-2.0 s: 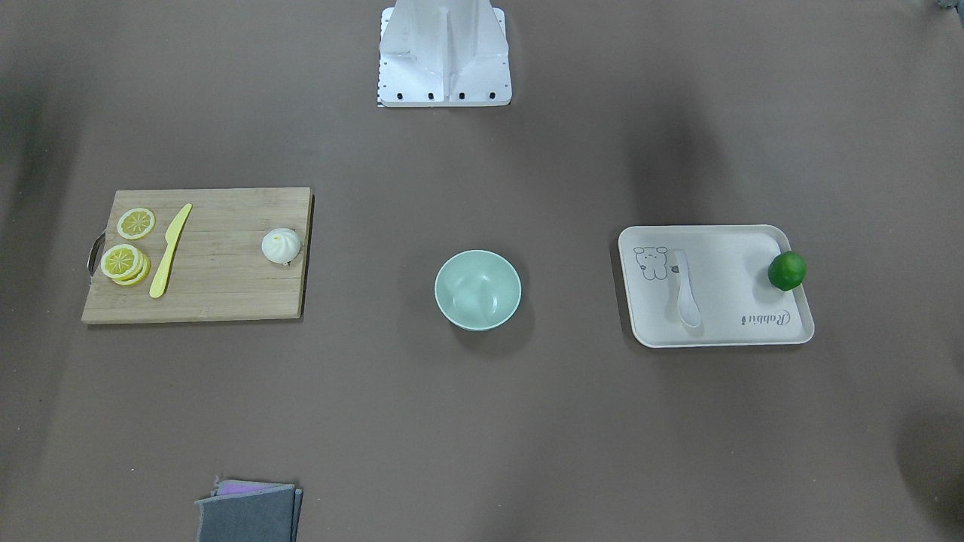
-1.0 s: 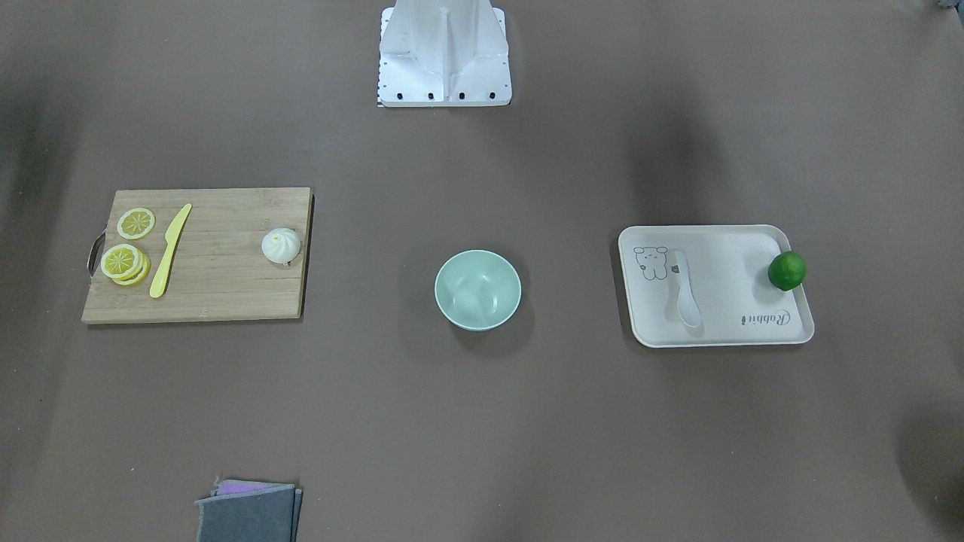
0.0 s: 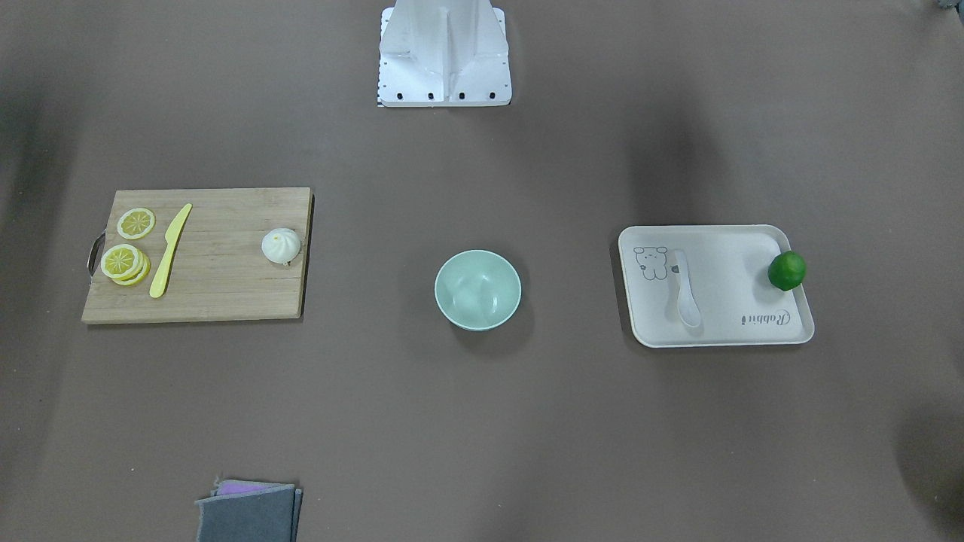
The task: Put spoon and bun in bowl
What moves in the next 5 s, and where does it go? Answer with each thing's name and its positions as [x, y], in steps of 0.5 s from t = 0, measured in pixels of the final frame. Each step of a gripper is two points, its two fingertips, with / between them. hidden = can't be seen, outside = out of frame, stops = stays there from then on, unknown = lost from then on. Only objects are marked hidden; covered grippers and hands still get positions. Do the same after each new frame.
robot's left gripper: outside outside outside outside/[929, 219] [876, 258]/[818, 246] [783, 270]/[728, 269] [732, 270]/[680, 271] [713, 279]/[663, 280] [706, 280]/[658, 281] [693, 281]/[662, 282] [692, 281]/[665, 281]
robot's right gripper: outside outside outside outside [3, 238]/outside [60, 244]/[2, 263] [87, 250]/[30, 268] [118, 249]/[61, 268] [137, 252]/[82, 270] [144, 253]/[89, 271] [157, 253]/[101, 271]

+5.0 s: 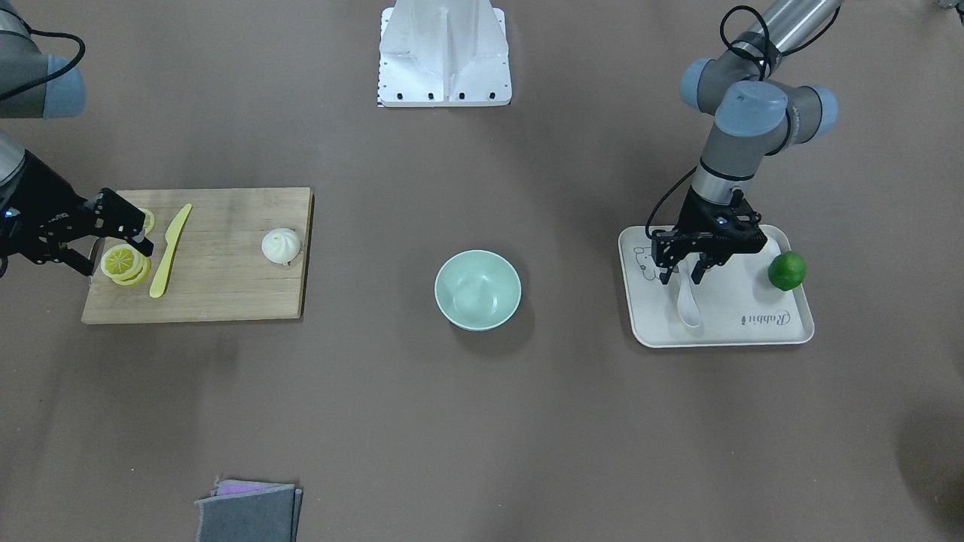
white ceramic spoon: [685, 292] [670, 286] [655, 280] [640, 276] [631, 280] [624, 282] [621, 282] [595, 281] [554, 277] [515, 277] [480, 283]
white steamed bun: [280, 245] [280, 245] [280, 245] [280, 245] [280, 245] [281, 247] [282, 251] [281, 253] [291, 252] [301, 251] [312, 250]
robot's left gripper: [692, 281]/[665, 281] [682, 276]/[673, 276] [657, 260]/[649, 260] [630, 261]/[621, 260] [624, 263]/[615, 262] [624, 264]/[615, 263] [621, 263]/[612, 262] [593, 265]/[584, 264] [532, 256]/[523, 255] [494, 257]/[485, 257] [491, 259]/[477, 260]
robot's right gripper: [157, 253]/[101, 271] [164, 254]/[108, 272] [188, 257]/[133, 274] [259, 243]/[207, 259] [306, 232]/[254, 247] [305, 236]/[265, 246] [289, 246]/[275, 250] [285, 247]/[276, 249] [298, 247]/[291, 249] [307, 247]/[301, 249] [313, 246]/[307, 248]

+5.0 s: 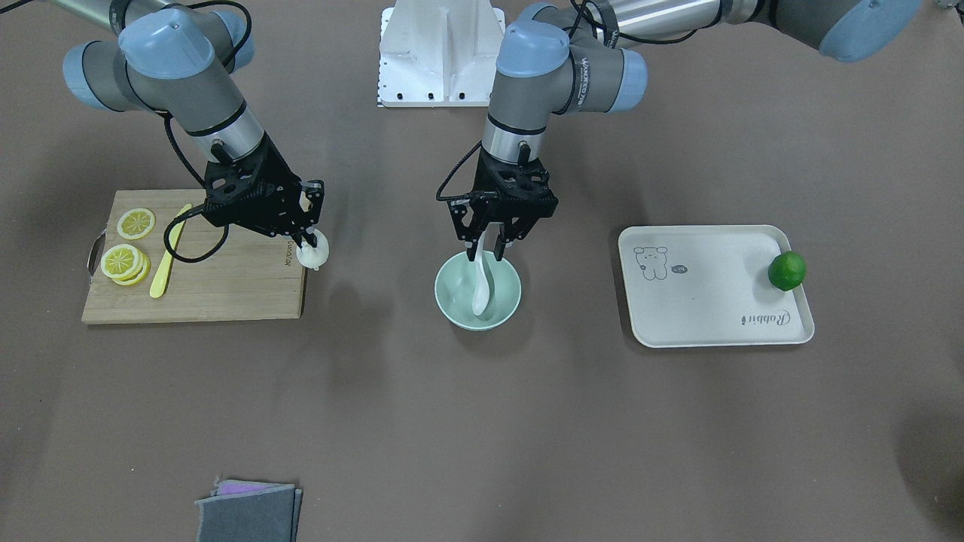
white steamed bun: [312, 250] [342, 252] [388, 264] [434, 276] [466, 287] [465, 297] stops
robot's left gripper: [491, 259]/[477, 260] [556, 245]/[502, 243] [698, 262]/[636, 259] [721, 272]/[660, 268] [730, 271]/[670, 267] [733, 273]/[673, 269] [834, 269]/[768, 262] outside outside outside outside
robot's right gripper: [313, 246]/[307, 248] [347, 246]/[341, 248] [432, 250]/[426, 252] [475, 268]/[469, 271] [499, 256]/[461, 271] [446, 282]/[389, 303] [280, 311]/[215, 337] [24, 304]/outside outside outside outside

